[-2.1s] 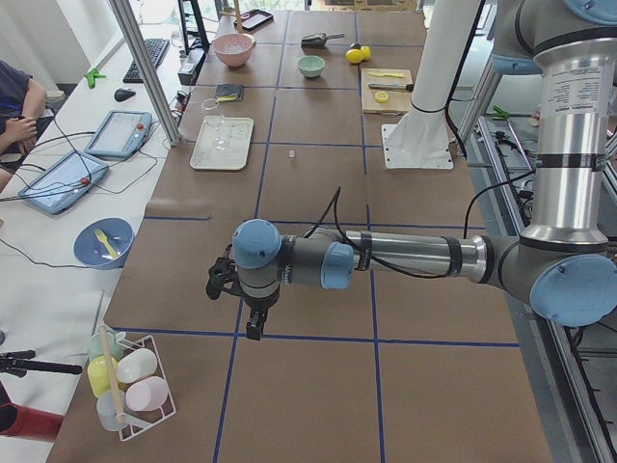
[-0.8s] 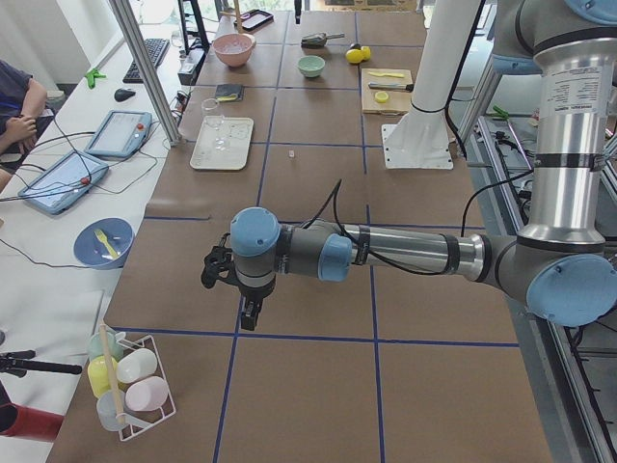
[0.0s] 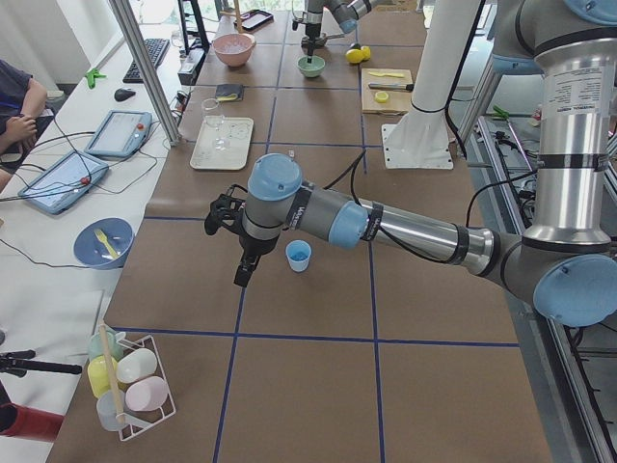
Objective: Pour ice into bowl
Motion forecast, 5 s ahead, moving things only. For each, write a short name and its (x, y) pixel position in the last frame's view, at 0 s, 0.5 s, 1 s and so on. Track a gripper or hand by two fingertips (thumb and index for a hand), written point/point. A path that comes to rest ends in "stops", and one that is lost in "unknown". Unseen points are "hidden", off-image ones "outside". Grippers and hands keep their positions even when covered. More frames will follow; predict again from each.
green bowl: (310, 67) (311, 65) (312, 63) (313, 62) (316, 84) (319, 108) (321, 135) (318, 156) (311, 162) (304, 169) (303, 172)
robot's left gripper: (243, 282)/(258, 251) (254, 275)/(265, 246) (270, 265)/(277, 241) (298, 249)/(301, 221) (321, 248)/(320, 222) (324, 257)/(322, 231) (320, 267)/(318, 242) (314, 265)/(313, 241) (311, 264)/(310, 240) (310, 265)/(309, 241) (309, 268)/(308, 245)
robot's right gripper: (310, 64)/(311, 58) (316, 66)/(317, 60) (317, 64)/(317, 64) (316, 61)/(317, 60) (316, 67)/(316, 67) (325, 94)/(325, 94) (331, 128)/(331, 127) (326, 149)/(327, 149) (318, 158)/(318, 157) (310, 161)/(311, 160) (304, 164)/(309, 156)

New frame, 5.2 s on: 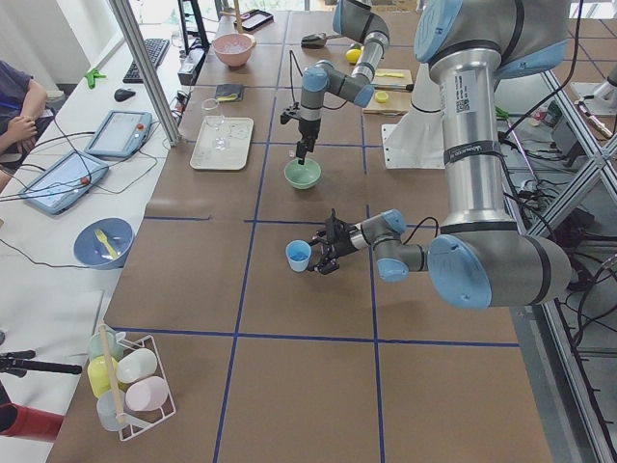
light blue cup: (299, 256) (299, 256) (299, 255) (294, 244) (288, 233) (286, 220) (285, 205) (284, 190) (282, 183) (285, 177) (290, 172)
robot's left gripper: (308, 269)/(307, 246) (304, 270)/(304, 247) (302, 272)/(301, 249) (297, 275)/(296, 254) (287, 257)/(287, 241) (280, 232)/(283, 217) (278, 215)/(284, 204) (276, 198)/(283, 193) (274, 189)/(282, 188) (275, 179)/(282, 181) (283, 171)/(289, 177)
robot's right gripper: (302, 164)/(310, 153) (301, 163)/(310, 152) (301, 162)/(310, 151) (302, 160)/(311, 149) (304, 152)/(313, 141) (309, 131)/(317, 121) (313, 113)/(319, 103) (312, 106)/(316, 96) stops

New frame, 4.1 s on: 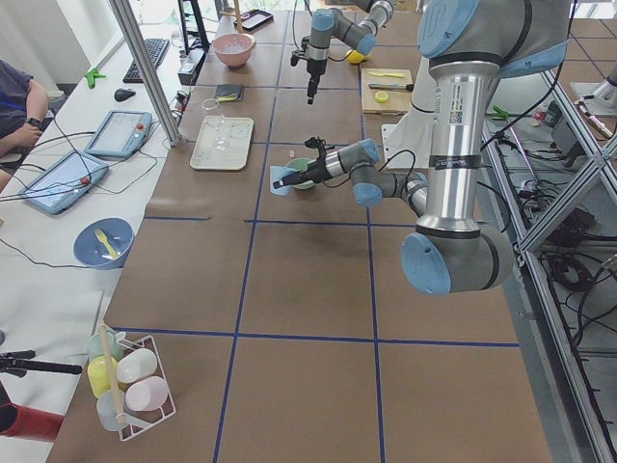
light blue cup: (281, 180) (287, 176) (292, 171) (297, 166) (301, 169) (305, 173) (304, 171) (304, 170) (304, 169) (300, 167) (297, 173)
robot's left gripper: (274, 186)/(281, 186) (277, 177)/(284, 180) (284, 168)/(291, 175) (289, 164)/(296, 175) (293, 171)/(301, 184) (297, 169)/(304, 184) (297, 169)/(305, 185) (297, 168)/(305, 183) (298, 166)/(305, 180) (296, 168)/(302, 181) (290, 160)/(296, 170)

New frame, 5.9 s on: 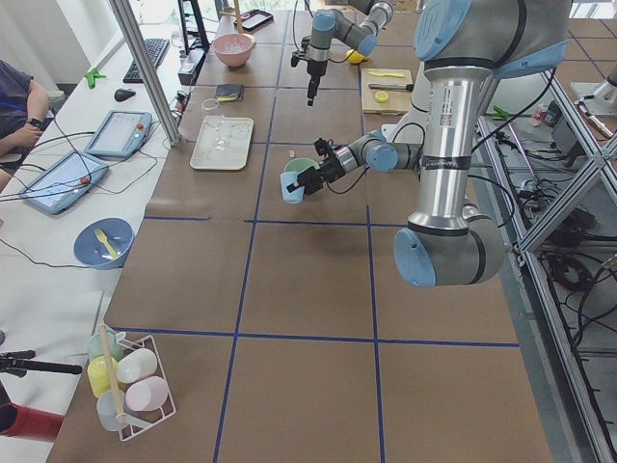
light blue cup: (292, 187) (293, 214) (294, 233) (295, 238) (296, 243) (295, 247) (292, 251) (290, 254) stops
hand on the right: (20, 147)/(24, 155) (20, 147)/(24, 155) (20, 144)/(24, 153) (20, 138)/(25, 147) (19, 132)/(26, 141) outside outside outside outside (13, 125)/(18, 133) (20, 143)/(24, 151)
robot's left gripper: (287, 191)/(292, 197) (288, 220)/(293, 223) (288, 245)/(293, 239) (289, 245)/(294, 233) (291, 256)/(296, 240) (289, 262)/(293, 246) (286, 268)/(289, 252) (286, 269)/(290, 253) (285, 271)/(290, 250) (285, 270)/(291, 248) (288, 269)/(294, 246)

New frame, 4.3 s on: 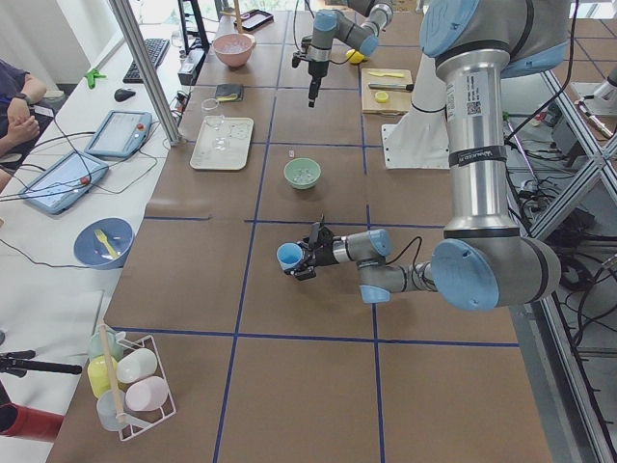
green bowl: (303, 174) (303, 174) (303, 174) (303, 174) (303, 174) (303, 174) (303, 174) (303, 174) (301, 159) (298, 133) (295, 107)
hand on the right: (10, 117)/(15, 124) (17, 135)/(21, 143) (21, 147)/(25, 155) stops
robot's left gripper: (285, 271)/(291, 249) (286, 268)/(292, 245) (291, 267)/(297, 244) (295, 256)/(302, 233) (283, 247)/(292, 225) (259, 252)/(270, 230) (245, 256)/(257, 235) (240, 264)/(253, 244) (240, 266)/(253, 244) (240, 268)/(254, 246) (238, 283)/(254, 259)
robot's right gripper: (312, 108)/(315, 98) (314, 110)/(317, 101) (317, 115)/(320, 106) (319, 125)/(322, 114) (313, 139)/(316, 128) (301, 156)/(305, 144) (300, 164)/(303, 152) (302, 166)/(304, 159) (303, 164)/(303, 163) (296, 144)/(296, 144) (297, 101)/(297, 101)

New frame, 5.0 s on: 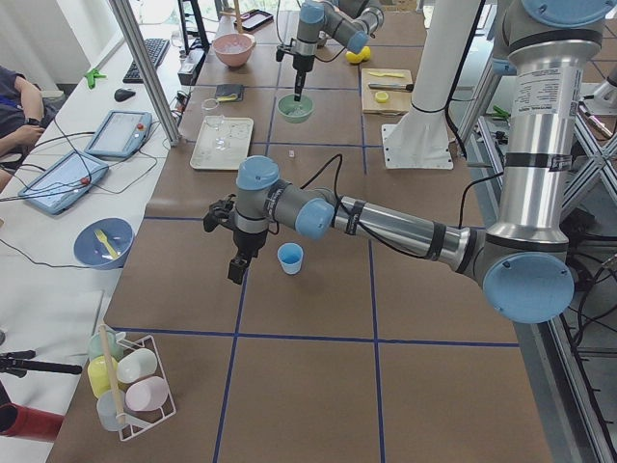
green bowl: (295, 108) (301, 91) (307, 74) (311, 65) (313, 62) stops
robot's left gripper: (238, 281)/(253, 257) (243, 318)/(259, 289) (246, 331)/(262, 300) (246, 331)/(263, 300) (246, 331)/(263, 301) (246, 331)/(263, 300) (245, 330)/(262, 300) (245, 331)/(262, 300) (251, 347)/(265, 314) (263, 359)/(275, 325) (262, 358)/(274, 323)
robot's right gripper: (297, 103)/(297, 103) (298, 75)/(298, 74) (305, 63)/(305, 62) (311, 61)/(311, 60) (314, 54)/(314, 54) (315, 54)/(316, 50) (309, 42)/(308, 31) (310, 19)/(307, 10) (311, 12)/(310, 6) stops

